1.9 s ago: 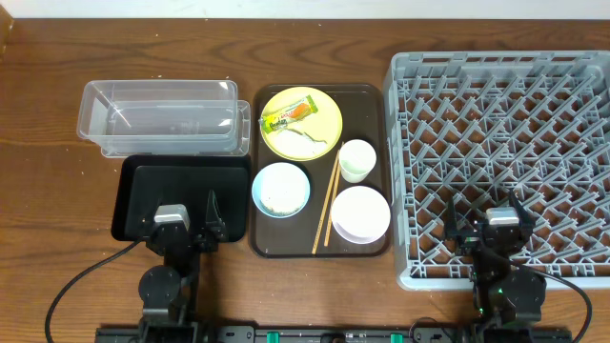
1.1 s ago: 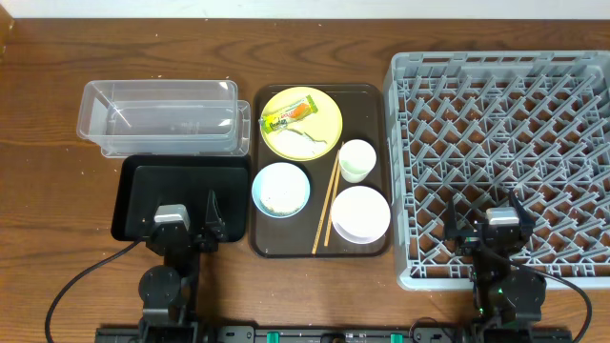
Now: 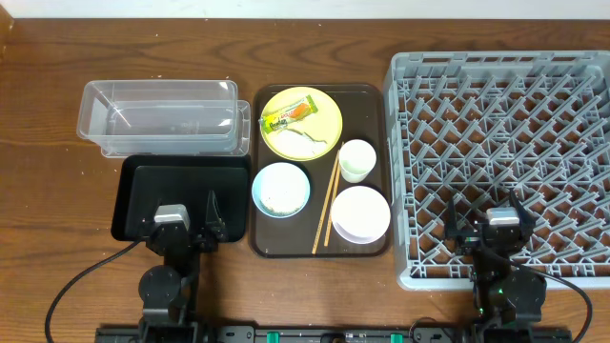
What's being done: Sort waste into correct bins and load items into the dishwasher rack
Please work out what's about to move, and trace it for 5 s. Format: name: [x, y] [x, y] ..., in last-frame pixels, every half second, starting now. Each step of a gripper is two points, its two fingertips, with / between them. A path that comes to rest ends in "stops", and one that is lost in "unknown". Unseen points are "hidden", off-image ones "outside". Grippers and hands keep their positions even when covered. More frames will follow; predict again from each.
crumpled white napkin: [299, 143] [299, 143] [299, 143] [299, 143] [299, 143] [299, 143] [299, 143] [299, 142] [264, 95] hidden [190, 120]
robot's left gripper: [164, 198]/[211, 193] [168, 204]/[214, 199] [170, 180]/[217, 176] [195, 167]/[240, 163] [227, 106]/[269, 100] [274, 126]/[313, 126] [277, 132]/[309, 133] [291, 135]/[292, 135] [237, 81]/[238, 81] [187, 90]/[219, 82] [265, 88]/[296, 102]
robot's right gripper: [451, 195]/[508, 191] [454, 195]/[509, 194] [464, 172]/[523, 169] [447, 163]/[501, 155] [443, 161]/[496, 153] stops

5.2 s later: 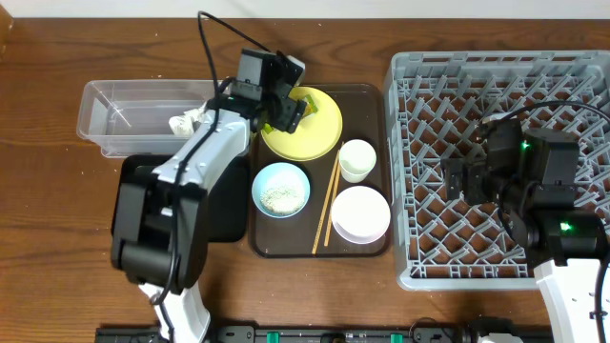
yellow-green snack wrapper: [289, 113] [289, 114] [284, 111] [258, 118] [226, 127] [201, 135] stops
robot's left gripper: [273, 93]/[302, 109] [276, 114]/[297, 127] [284, 125]/[285, 126] [207, 81]/[208, 80] [172, 109]/[186, 89] [216, 118]/[249, 103] [283, 164]/[311, 162] [298, 185]/[314, 186] [305, 188]/[312, 188] [306, 195]/[313, 195] [306, 195]/[307, 195]

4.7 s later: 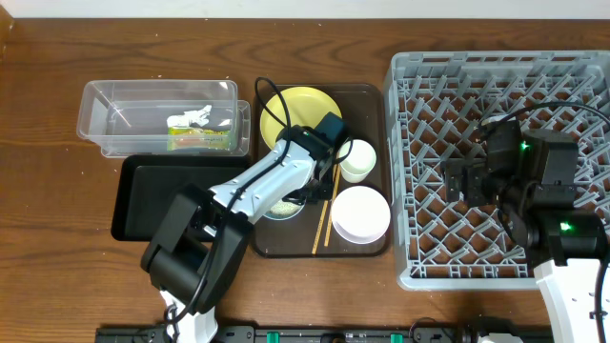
light blue bowl: [279, 191] [264, 183] [240, 186] [227, 184] [204, 176] [198, 173] [197, 172] [195, 171] [205, 171] [245, 176] [282, 192]
white rice: [280, 201] [264, 192] [236, 194] [214, 201] [195, 208] stops
robot's left gripper: [306, 198]/[308, 198] [306, 187]/[307, 187] [260, 178]/[261, 178] [234, 181]/[234, 180] [197, 167]/[197, 166] [194, 165]/[194, 164] [192, 163]/[192, 163] [191, 163]/[191, 163] [190, 160]/[190, 160] [256, 174]/[257, 174] [308, 203]/[309, 203]

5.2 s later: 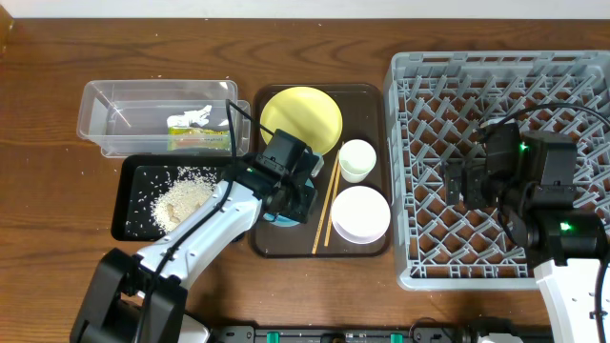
white cup: [356, 160] [356, 160] [356, 160] [347, 162] [349, 154] [350, 146] [353, 145] [356, 149] [370, 148] [440, 139] [508, 174]
robot's left gripper: [305, 205]/[311, 206] [305, 165]/[332, 176] [324, 147]/[345, 151] [332, 158]/[333, 158] [306, 106]/[306, 106] [336, 137]/[336, 137] [348, 148]/[348, 148] [347, 150]/[349, 147] [341, 141]/[347, 138] [307, 135]/[317, 131] [264, 140]/[281, 140]
robot's right gripper: [442, 168]/[494, 160] [442, 168]/[494, 160] [442, 168]/[494, 160] [442, 168]/[494, 160] [433, 152]/[483, 142] [365, 180]/[382, 145] [358, 171]/[366, 133] [359, 165]/[365, 140] [367, 160]/[380, 143] [438, 143]/[464, 137] [513, 170]/[543, 180]

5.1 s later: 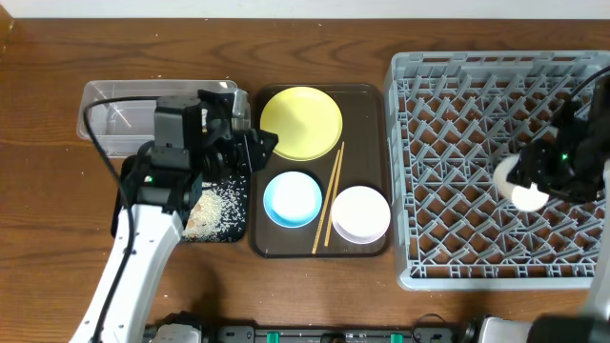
white cup: [520, 183] [520, 197] [518, 202] [519, 195] [516, 194] [512, 197] stops
robot's left gripper: [258, 137]/[276, 138] [252, 139]/[271, 140] [252, 141]/[271, 141] [250, 144]/[269, 144] [248, 144]/[267, 144] [245, 154]/[269, 152] [213, 197]/[241, 189] [186, 198]/[214, 184] [174, 198]/[201, 182] stops
robot's right gripper: [513, 179]/[543, 189] [516, 189]/[544, 200] [514, 182]/[541, 192] [517, 174]/[544, 185] [516, 170]/[542, 181] [507, 175]/[540, 188] [441, 137]/[474, 131] [358, 171]/[381, 147] [356, 196]/[370, 178] [365, 190]/[368, 186] [372, 188]/[372, 188]

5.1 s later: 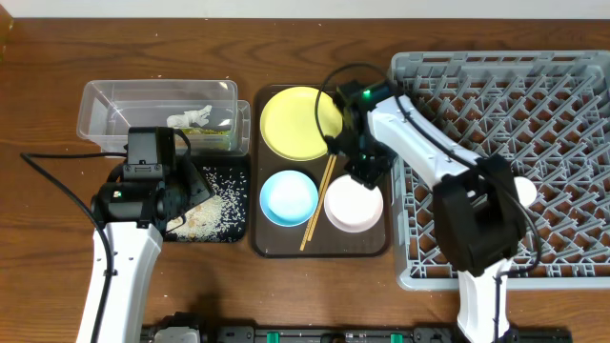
light blue bowl: [289, 198] [289, 198] [289, 198] [289, 198] [289, 198] [289, 198] [289, 198] [289, 199] [307, 180] [399, 76] [515, 13]
pale pink bowl: [354, 204] [404, 104] hidden hidden hidden [419, 121] hidden [419, 121] stops
robot's left gripper: [175, 199]/[201, 183] [174, 199]/[201, 183] [174, 199]/[201, 183] [174, 199]/[201, 183] [174, 199]/[202, 183] [174, 199]/[202, 183] [170, 199]/[197, 183] [144, 206]/[170, 186] stops
robot's right gripper: [372, 180]/[372, 180] [433, 61]/[433, 61] [488, 49]/[488, 49] [467, 78]/[467, 78] [429, 108]/[451, 103] [384, 105]/[431, 98] [316, 160]/[350, 147] [303, 197]/[323, 188] [324, 178]/[324, 178] [445, 59]/[445, 59] [555, 35]/[555, 35]

